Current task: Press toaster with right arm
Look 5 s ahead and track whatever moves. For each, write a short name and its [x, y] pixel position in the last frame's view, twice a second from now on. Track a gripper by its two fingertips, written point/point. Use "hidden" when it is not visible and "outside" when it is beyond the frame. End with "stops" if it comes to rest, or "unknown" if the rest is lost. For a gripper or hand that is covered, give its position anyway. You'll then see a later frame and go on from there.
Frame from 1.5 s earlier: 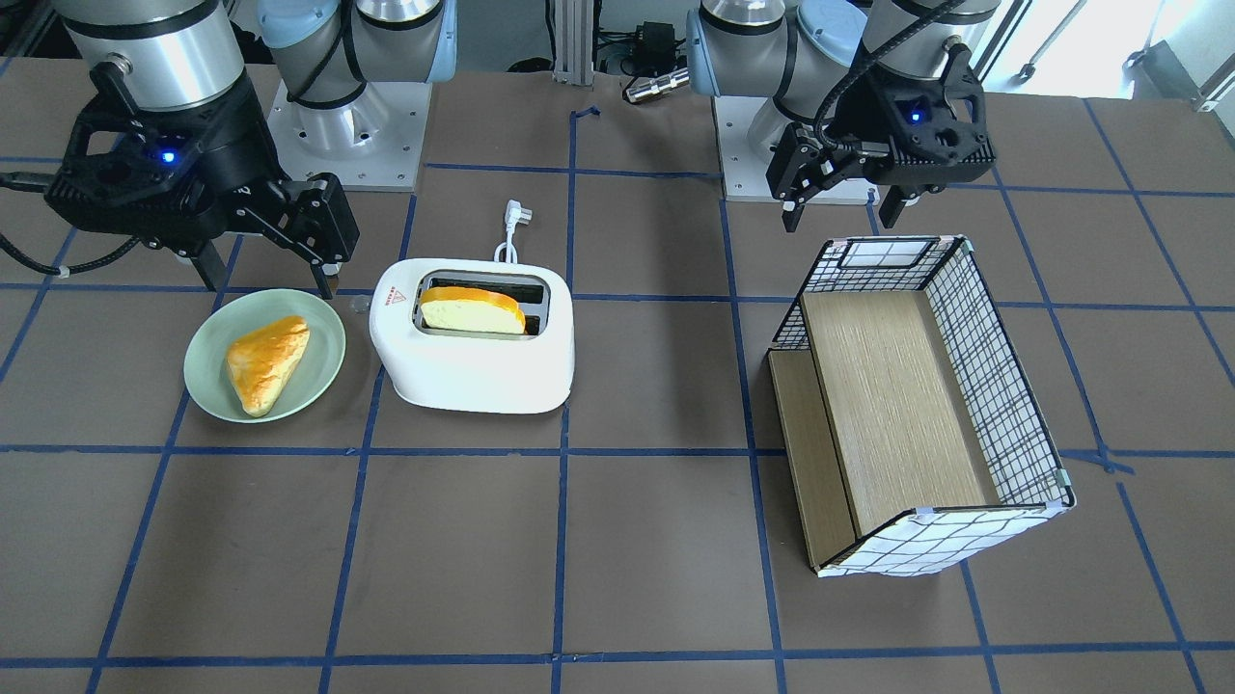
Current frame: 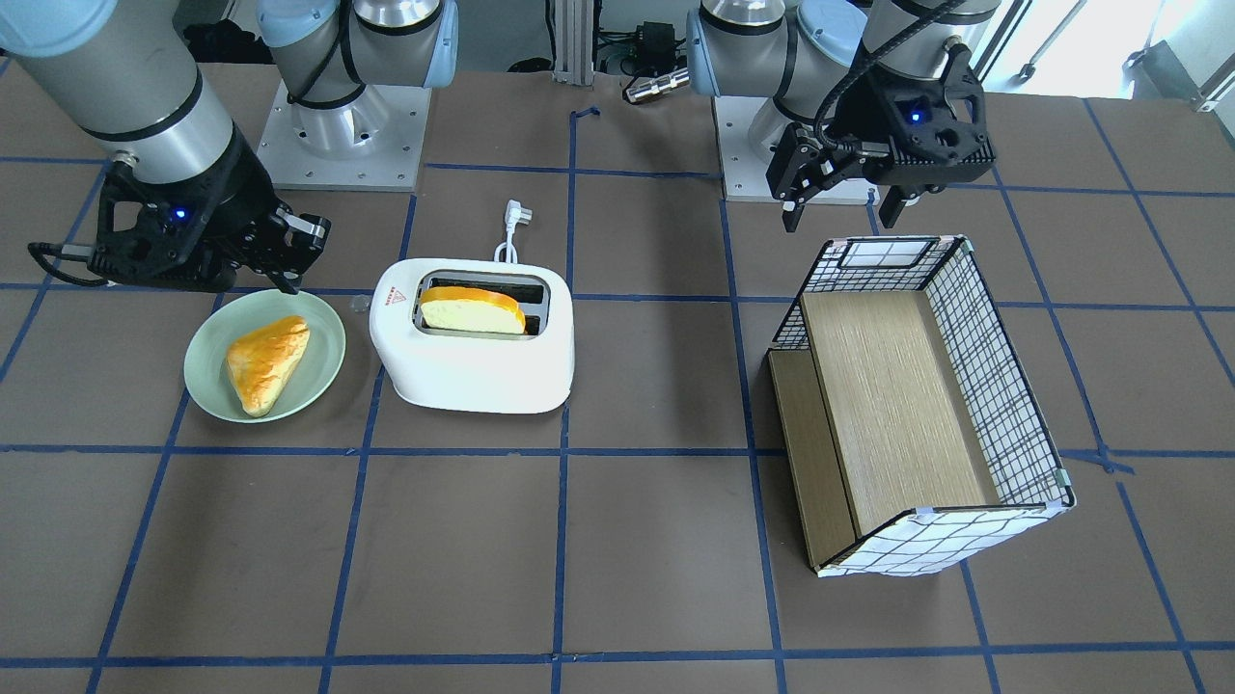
grey toaster lever: [361, 305] [361, 305] [361, 305] [361, 306] [361, 308] [363, 313] [364, 316] [366, 321] [367, 325] [368, 329] [363, 311]
robot's right gripper: [301, 290]/[298, 290] [322, 305]/[321, 305] [354, 308]/[354, 308] [360, 312]/[360, 312] [362, 317]/[362, 317] [360, 323]/[360, 323] [362, 325]/[362, 325] [365, 331]/[365, 331] [366, 337]/[365, 337] [367, 338]/[366, 338] [340, 337]/[340, 337]

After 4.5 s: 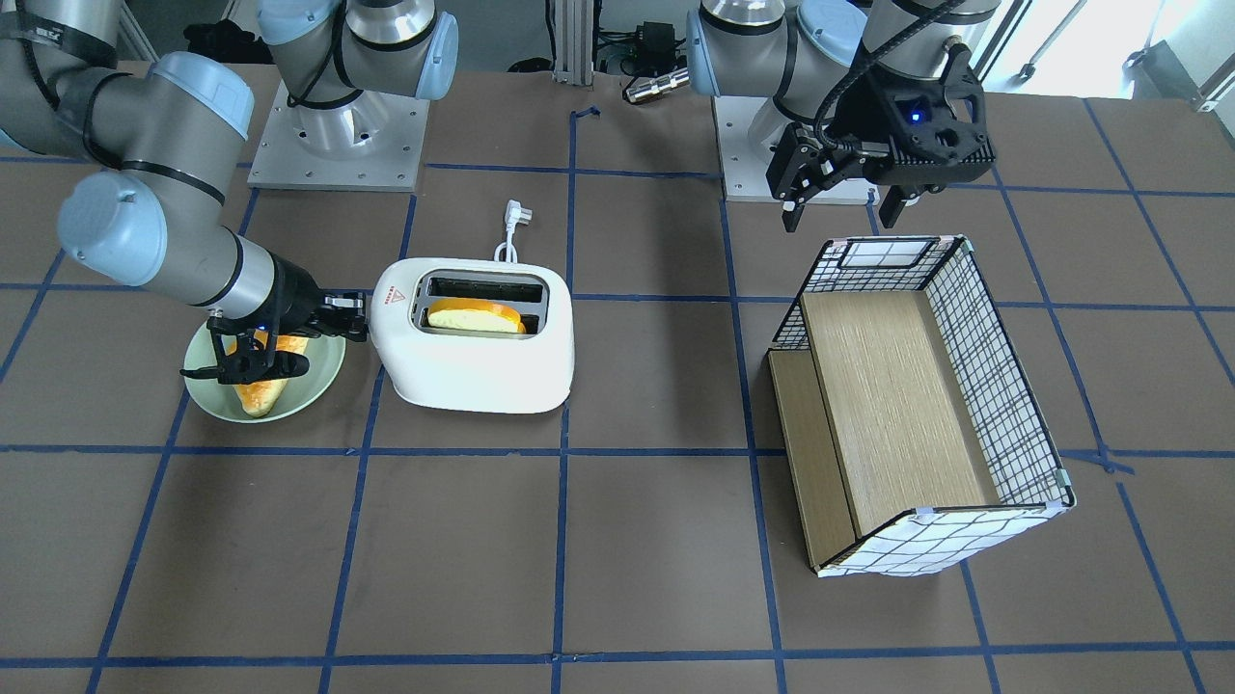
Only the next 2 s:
grey toaster lever: [369, 330] [363, 312] stops
robot's right gripper: [367, 338]/[366, 338] [341, 337]/[341, 337] [276, 304]/[275, 304] [255, 276]/[254, 276] [290, 291]/[232, 282]

